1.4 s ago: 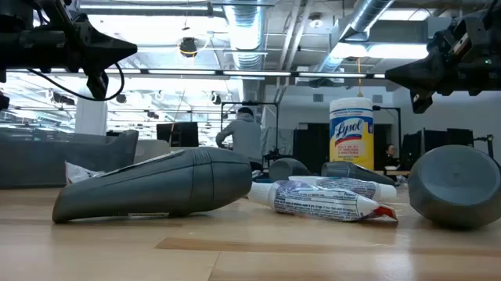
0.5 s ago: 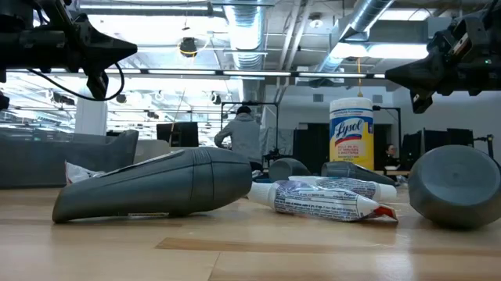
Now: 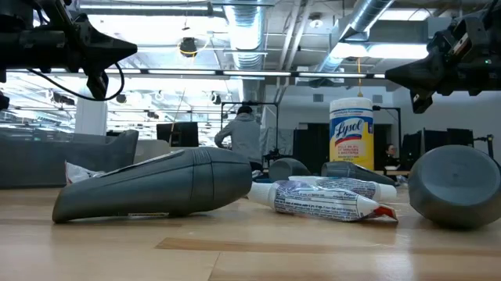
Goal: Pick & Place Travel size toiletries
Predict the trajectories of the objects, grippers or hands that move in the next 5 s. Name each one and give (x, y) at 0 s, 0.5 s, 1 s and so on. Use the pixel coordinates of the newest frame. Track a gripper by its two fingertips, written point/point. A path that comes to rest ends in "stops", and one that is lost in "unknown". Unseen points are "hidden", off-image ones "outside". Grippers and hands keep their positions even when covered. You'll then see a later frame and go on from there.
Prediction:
robot's left gripper: (138, 50)/(138, 50) (138, 50)/(138, 50) (138, 50)/(138, 50) (138, 47)/(138, 47) (139, 46)/(139, 46) (136, 26)/(135, 25) outside outside (182, 2)/outside stops
robot's right gripper: (384, 77)/(384, 77) (384, 77)/(384, 77) (384, 77)/(384, 77) (384, 77)/(384, 77) (384, 77)/(384, 77) (384, 74)/(384, 74) (386, 34)/(385, 38) (361, 64)/(365, 75) (376, 140)/(382, 143) (384, 178)/(389, 176) (392, 195)/(396, 192)

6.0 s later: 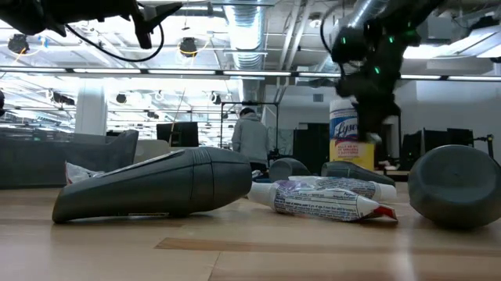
blue disposable razor: (369, 137) hidden hidden hidden hidden hidden hidden (283, 123) (261, 69) (239, 16) (239, 16)
robot's left gripper: (184, 4)/outside (207, 18)/outside (215, 12)/outside (217, 51)/(216, 24) (217, 48)/(216, 21) (217, 48)/(216, 21) (217, 48)/(216, 20) (217, 47)/(216, 19) (218, 21)/outside (216, 25)/outside (240, 13)/outside
robot's right gripper: (357, 140)/(357, 140) (279, 55)/(279, 56) (283, 87)/(284, 88) (299, 147)/(298, 148) (305, 185)/(300, 183) (304, 192)/(301, 191) (309, 183)/(309, 183) (298, 130)/(298, 130) (262, 57)/(262, 58) (240, 26)/(240, 28) (239, 24)/(239, 26)

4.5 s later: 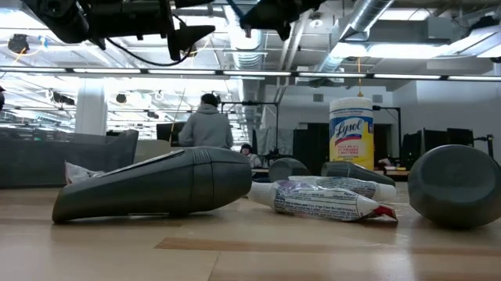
blue disposable razor: (239, 16) (239, 16) (239, 17) (240, 18) (235, 35) (188, 88) hidden hidden hidden hidden hidden
robot's left gripper: (216, 25)/outside (240, 13)/outside outside outside (237, 17)/(237, 16) (193, 81)/(194, 80) (172, 121)/(174, 121) (174, 122)/(181, 122) (210, 77)/(216, 70) (221, 125)/(224, 121) (217, 160)/(219, 158)
robot's right gripper: (240, 26)/(240, 28) (239, 24)/(239, 26) (240, 26)/(241, 28) (240, 27)/(241, 30) (244, 13)/(246, 24) (256, 16)/(259, 30) (266, 49)/(271, 59) (271, 62)/(276, 71) outside outside outside

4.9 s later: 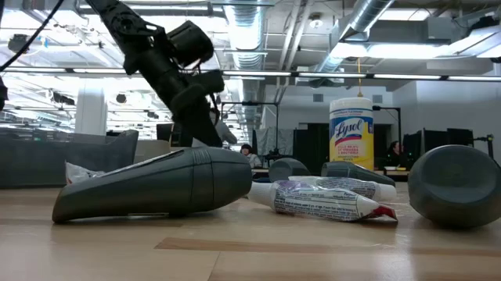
robot's left gripper: (219, 151)/(221, 149) (218, 180)/(219, 182) (225, 155)/(226, 155) (221, 182)/(224, 184) (219, 192)/(220, 192) (229, 152)/(229, 152) (209, 87)/(209, 86) (236, 75)/(239, 72) (264, 112)/(271, 110) (262, 156)/(265, 157) (256, 174)/(259, 178)

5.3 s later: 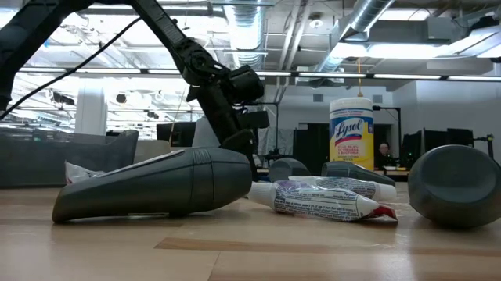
blue and white razor: (256, 182) (256, 182) (258, 176) (248, 135) (205, 99) (154, 128) hidden hidden hidden hidden hidden
robot's left gripper: (254, 179)/(257, 181) (254, 181)/(255, 182) (254, 182)/(255, 182) (261, 130)/(262, 130) (186, 95)/(188, 95) (164, 133)/(166, 133) (158, 146)/(166, 146) (209, 95)/(225, 85) (258, 103)/(273, 94) (274, 139)/(292, 133) (280, 147)/(298, 143)

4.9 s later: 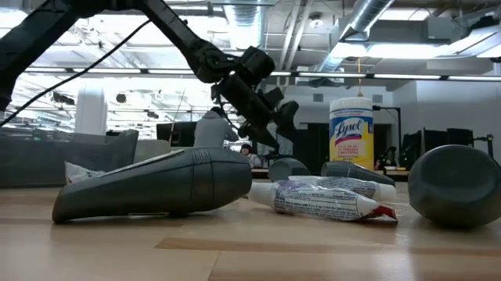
robot's left gripper: (279, 147)/(298, 143) (268, 125)/(285, 122) (243, 76)/(259, 61) (188, 57)/(204, 35) (172, 51)/(185, 23) stops
robot's right gripper: outside outside (350, 36)/(352, 41) (287, 104)/(289, 104) (290, 150)/(286, 149) (298, 179)/(292, 178) (293, 180)/(291, 179) (293, 179)/(293, 179) (288, 168)/(288, 168) (287, 173)/(285, 172) (293, 184)/(292, 184)

